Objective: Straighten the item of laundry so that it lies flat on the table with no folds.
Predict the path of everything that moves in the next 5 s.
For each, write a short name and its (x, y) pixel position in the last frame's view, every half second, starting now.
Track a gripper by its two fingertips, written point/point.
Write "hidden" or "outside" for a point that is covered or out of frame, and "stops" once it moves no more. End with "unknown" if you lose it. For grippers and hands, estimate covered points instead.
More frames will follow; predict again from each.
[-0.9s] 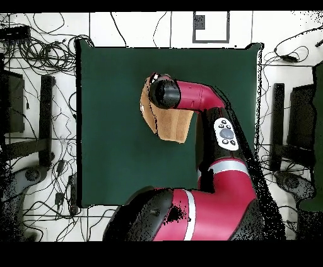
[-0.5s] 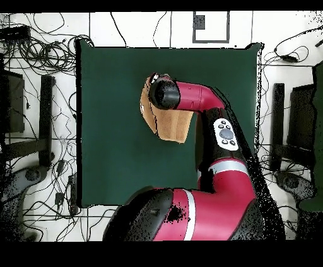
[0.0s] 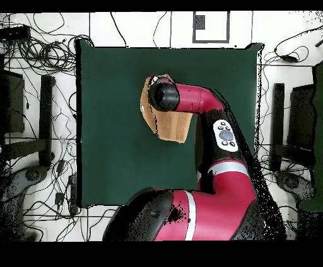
orange towel: (167, 109) (168, 109) (169, 110) (172, 110) (175, 110) (179, 110) (181, 110) (180, 109) (181, 110) (183, 109) (188, 108)
gripper: (163, 79)/(163, 79) (166, 79)/(166, 79) (169, 83)/(169, 83) (174, 84)/(174, 84) (178, 82)/(178, 82) (183, 83)/(183, 83) (187, 83)/(187, 83) (188, 80)/(188, 80) (188, 82)/(188, 82) (191, 81)/(191, 81) (203, 82)/(203, 82)

